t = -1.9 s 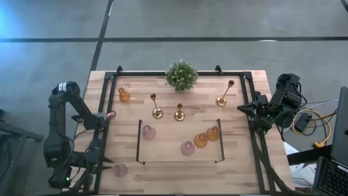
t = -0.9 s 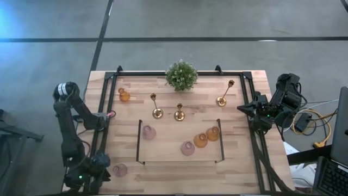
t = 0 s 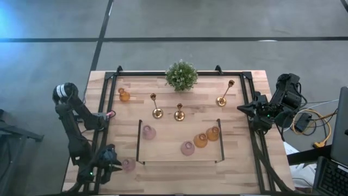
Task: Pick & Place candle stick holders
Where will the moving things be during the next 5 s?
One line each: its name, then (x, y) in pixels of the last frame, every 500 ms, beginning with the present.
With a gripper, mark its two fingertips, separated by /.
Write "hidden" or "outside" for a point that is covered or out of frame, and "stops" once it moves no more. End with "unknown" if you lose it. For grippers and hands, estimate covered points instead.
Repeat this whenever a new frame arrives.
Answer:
pink glass candle holder: (128, 164) (130, 164) (130, 163) (130, 163) (130, 163) (129, 164) (126, 166) (123, 165) (136, 153) (153, 148) (162, 144)
robot's left gripper: (123, 166)/(122, 170) (124, 161)/(124, 168) (127, 159)/(127, 168) (131, 158)/(130, 167) (132, 159)/(131, 168) (132, 160)/(131, 165) (130, 163)/(128, 168) (124, 162)/(122, 169) (139, 145)/(138, 152) (159, 141)/(158, 148) (168, 141)/(167, 147)

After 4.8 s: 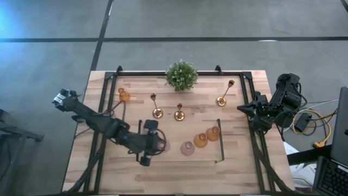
pink glass candle holder: (163, 145) (162, 142) (161, 140) (160, 139) (160, 139) (160, 139) (160, 139) (160, 139) stops
robot's left gripper: (166, 142)/(165, 149) (167, 136)/(167, 142) (165, 136)/(164, 141) (165, 136)/(164, 142) (165, 136)/(164, 143) (165, 135)/(165, 144) (168, 133)/(166, 143) (171, 143)/(170, 148) (178, 151)/(178, 151) (173, 144)/(173, 145) (160, 129)/(160, 129)

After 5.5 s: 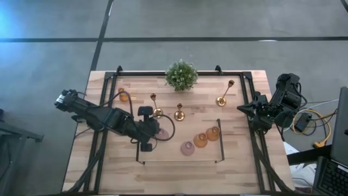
robot's left gripper: (159, 129)/(159, 129) (159, 134)/(159, 134) (159, 137)/(159, 137) (161, 136)/(161, 136) (150, 117)/(150, 117) (134, 87)/(134, 87) (128, 73)/(128, 73) (125, 80)/(125, 80) (128, 90)/(128, 90) (127, 97)/(127, 97) (125, 99)/(125, 99)

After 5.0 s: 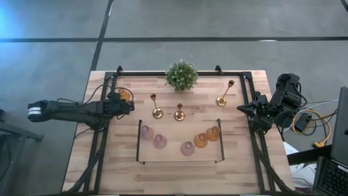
amber glass candle holder: (124, 95) (124, 95) (124, 95) (124, 95) (124, 94) (125, 94) (126, 93) (128, 94) (133, 96) (138, 100) (140, 96)
robot's left gripper: (125, 99)/(125, 99) (122, 99)/(127, 99) (119, 98)/(125, 98) (119, 95)/(126, 96) (120, 93)/(127, 93) (121, 92)/(128, 93) (123, 91)/(127, 91) (125, 91)/(129, 92) (130, 93)/(133, 94) (136, 97)/(139, 98) (137, 93)/(140, 94)

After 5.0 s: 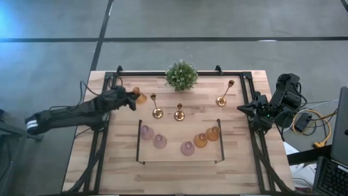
amber glass candle holder: (140, 96) (138, 94) (137, 103) (143, 125) (151, 147) (160, 156) (168, 157) (171, 155) (172, 152) (172, 149) (173, 149)
robot's left gripper: (137, 93)/(140, 94) (135, 88)/(136, 91) (135, 92)/(134, 96) (145, 121)/(144, 126) (151, 144)/(150, 149) (162, 155)/(161, 160) (168, 153)/(168, 158) (173, 151)/(174, 155) (173, 147)/(174, 152) (174, 145)/(175, 149) (174, 144)/(175, 148)

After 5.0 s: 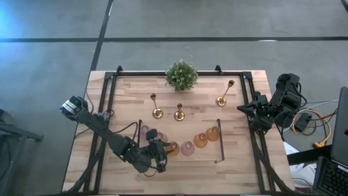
robot's left gripper: (174, 144)/(175, 148) (173, 142)/(176, 150) (174, 143)/(176, 151) (174, 141)/(176, 150) (173, 141)/(175, 149) (172, 141)/(175, 149) (172, 141)/(174, 149) (172, 140)/(175, 150) (174, 141)/(176, 153) (162, 131)/(162, 141) (157, 131)/(157, 131)

